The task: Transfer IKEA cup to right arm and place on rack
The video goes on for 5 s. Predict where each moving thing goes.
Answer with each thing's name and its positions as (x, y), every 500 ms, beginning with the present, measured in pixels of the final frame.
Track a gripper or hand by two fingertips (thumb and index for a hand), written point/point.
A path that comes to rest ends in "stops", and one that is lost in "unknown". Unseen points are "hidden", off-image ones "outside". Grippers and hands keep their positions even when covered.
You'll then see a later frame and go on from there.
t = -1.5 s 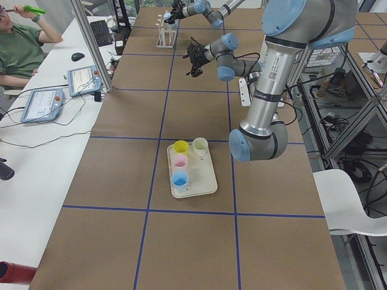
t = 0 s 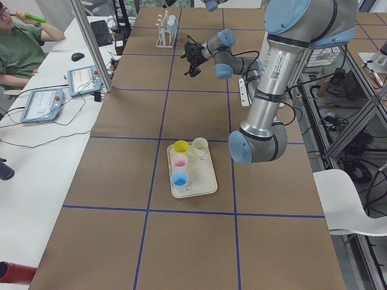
cream cup: (200, 147) (200, 147) (200, 147) (200, 147) (200, 147) (200, 147) (203, 145) (203, 136) (187, 109) (168, 81) (169, 68)
green-handled reacher tool: (22, 16) (22, 23) (22, 30) (21, 32) (21, 31) (23, 29) (23, 26) (23, 23) stops
hand on the right: (17, 15)/(14, 13) (18, 22)/(14, 19) (19, 29)/(15, 26) (19, 30)/(16, 27) (20, 30)/(16, 26) (20, 27)/(16, 24) (21, 25)/(17, 22) (21, 23)/(17, 19) stops
robot's left gripper: (185, 75)/(182, 59) (178, 100)/(176, 86) (192, 136)/(190, 122) (197, 147)/(193, 134) (203, 153)/(200, 140) (204, 155)/(202, 146) (204, 153)/(203, 150) (207, 141)/(206, 141) (191, 115)/(191, 115) (174, 83)/(174, 83) (175, 58)/(174, 57)
robot's right gripper: (164, 7)/(166, 3) (164, 9)/(167, 10) (165, 17)/(169, 21) (167, 22)/(170, 26) (167, 23)/(171, 27) (168, 23)/(171, 27) (167, 23)/(171, 27) (168, 23)/(171, 27) (168, 24)/(172, 28) (168, 23)/(172, 29) (170, 23)/(174, 32)

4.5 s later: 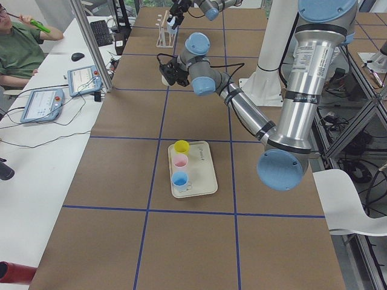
cream cup: (167, 79) (170, 67) (172, 56) (175, 45) (178, 44) (180, 43) (181, 42) (182, 41) (180, 40) (175, 37) (161, 24)
green-handled reacher tool: (25, 20) (25, 22) (25, 23) (24, 25) (22, 27) (20, 29) (21, 28) (21, 26) (21, 25) stops
hand on the right: (22, 19)/(19, 16) (23, 21)/(19, 18) (23, 23)/(20, 20) (23, 26)/(20, 22) (21, 27)/(18, 24) (19, 29)/(16, 26) (19, 28)/(16, 25) (20, 26)/(17, 24) stops
robot's left gripper: (174, 81)/(174, 80) (175, 56)/(175, 56) (172, 51)/(172, 51) (180, 50)/(180, 50) (185, 48)/(185, 48) (186, 47)/(186, 47) (187, 47)/(186, 47) (187, 47)/(187, 46) (187, 46)/(187, 45) (192, 46)/(186, 37) (192, 52)/(186, 39)
robot's right gripper: (168, 23)/(172, 29) (170, 23)/(174, 32) (172, 24)/(177, 36) (174, 28)/(178, 40) (173, 32)/(178, 44) (176, 36)/(181, 48) (176, 36)/(181, 49) (175, 36)/(180, 48) (174, 38)/(179, 48) (167, 33)/(171, 42) (154, 19)/(157, 27)

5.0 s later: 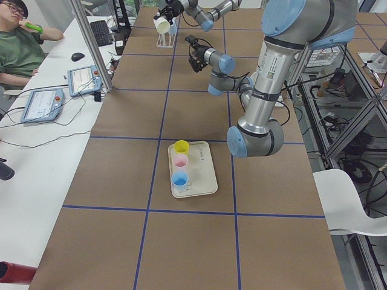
cream cup: (161, 25) (155, 18) (158, 17) (162, 17) (167, 16) (168, 17) (169, 18) (169, 19) (170, 21) (170, 22) (171, 24)
hand on the left: (33, 73)/(38, 71) (33, 73)/(38, 71) (33, 73)/(38, 71) (33, 73)/(38, 71) (33, 70)/(37, 67) (33, 54)/(33, 46) (33, 40)/(31, 29) (34, 35)/(33, 26) (35, 29)/(36, 23) (37, 26)/(39, 22) (41, 31)/(44, 27)
robot's left gripper: (192, 52)/(186, 39) (191, 60)/(186, 44) (189, 67)/(186, 50) (188, 74)/(185, 58) (189, 75)/(186, 59) stops
robot's right gripper: (154, 20)/(157, 28) (148, 14)/(151, 17) (151, 11)/(155, 9) (158, 19)/(162, 14) (162, 20)/(165, 14) (164, 19)/(167, 13) (164, 21)/(167, 15) (165, 24)/(168, 18) stops

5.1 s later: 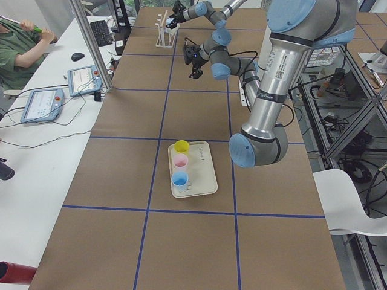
green-handled reacher tool: (22, 24) (21, 31) (17, 38) (10, 46) (7, 46) (18, 23) (22, 24) (26, 24) (28, 26) (27, 30) (27, 34)
hand on the right: (24, 25)/(21, 24) (23, 32)/(20, 30) (19, 37)/(15, 35) (11, 42)/(7, 40) (5, 44)/(1, 42) (4, 37)/(2, 34) (11, 36)/(8, 33) (17, 35)/(14, 32) (22, 34)/(19, 32) (25, 34)/(22, 33) (28, 34)/(25, 34)
hand on the left: (42, 33)/(45, 28) (38, 43)/(43, 39) (30, 50)/(35, 47) (18, 55)/(23, 52) (8, 59)/(14, 57) outside outside outside (22, 50)/(29, 49) (28, 61)/(35, 61) (34, 71)/(41, 73)
robot's left gripper: (189, 77)/(186, 62) (190, 77)/(187, 62) (188, 75)/(186, 59) (176, 82)/(175, 66) (170, 118)/(172, 103) (176, 167)/(181, 150) (180, 188)/(184, 171) (177, 193)/(180, 175) (175, 196)/(179, 178) (178, 197)/(181, 181) (181, 188)/(181, 186)
robot's right gripper: (166, 27)/(170, 18) (166, 26)/(169, 18) (164, 18)/(167, 10) (163, 9)/(165, 1) (167, 8)/(168, 2) (171, 9)/(171, 5) stops

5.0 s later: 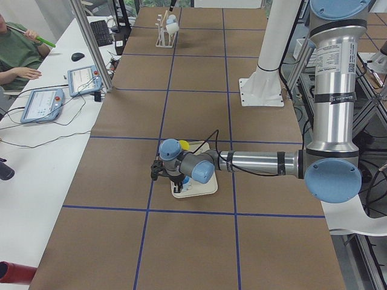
blue cup: (181, 181) (164, 172) (133, 152) (133, 114) (141, 84) (156, 62) (162, 56) (166, 55) (172, 51) (176, 50) (177, 50)
hand on the right: (28, 34)/(25, 34) (26, 33)/(23, 33) (23, 30)/(18, 29) (22, 30)/(19, 28) (22, 29)/(19, 28) (22, 29)/(19, 27) (22, 29)/(18, 27) (22, 30)/(17, 27) (21, 33)/(17, 31) stops
robot's left gripper: (181, 189)/(181, 186) (169, 180)/(169, 179) (135, 159)/(135, 159) (132, 118)/(131, 117) (148, 86)/(148, 86) (164, 64)/(163, 64) (166, 59)/(165, 58) (171, 58)/(171, 58) (177, 55)/(177, 55) (181, 52)/(181, 52) (181, 52)/(181, 52)
robot's right gripper: (171, 12)/(171, 8) (171, 12)/(171, 8) (172, 12)/(173, 9) (169, 11)/(172, 10) (166, 15)/(170, 17) (168, 23)/(172, 30) (174, 34)/(179, 44) (173, 40)/(178, 50) (171, 42)/(177, 52) (170, 44)/(176, 54) (170, 44)/(175, 55)

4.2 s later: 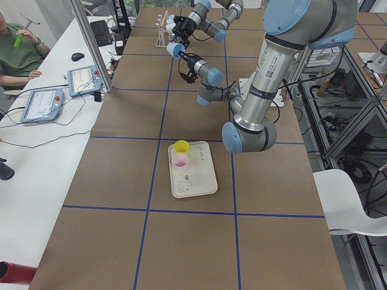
blue cup: (175, 50) (176, 50) (177, 50) (177, 50) (178, 50) (174, 46) (164, 34) (157, 22) (153, 12) (150, 3) (152, 5)
robot's left gripper: (180, 53)/(180, 53) (181, 52)/(181, 51) (182, 53)/(182, 52) (182, 52)/(182, 52) (183, 52)/(183, 51) (186, 53)/(181, 49) (188, 55)/(179, 48) (186, 57)/(179, 47) (185, 65)/(179, 52) (183, 66)/(179, 50) (182, 67)/(177, 51)
robot's right gripper: (171, 42)/(176, 53) (169, 44)/(175, 55) (170, 43)/(175, 54) (170, 43)/(175, 54) (170, 43)/(175, 54) (170, 46)/(173, 53) (161, 36)/(164, 44) (143, 10)/(146, 17) (138, 1)/(142, 3) outside (150, 2)/outside

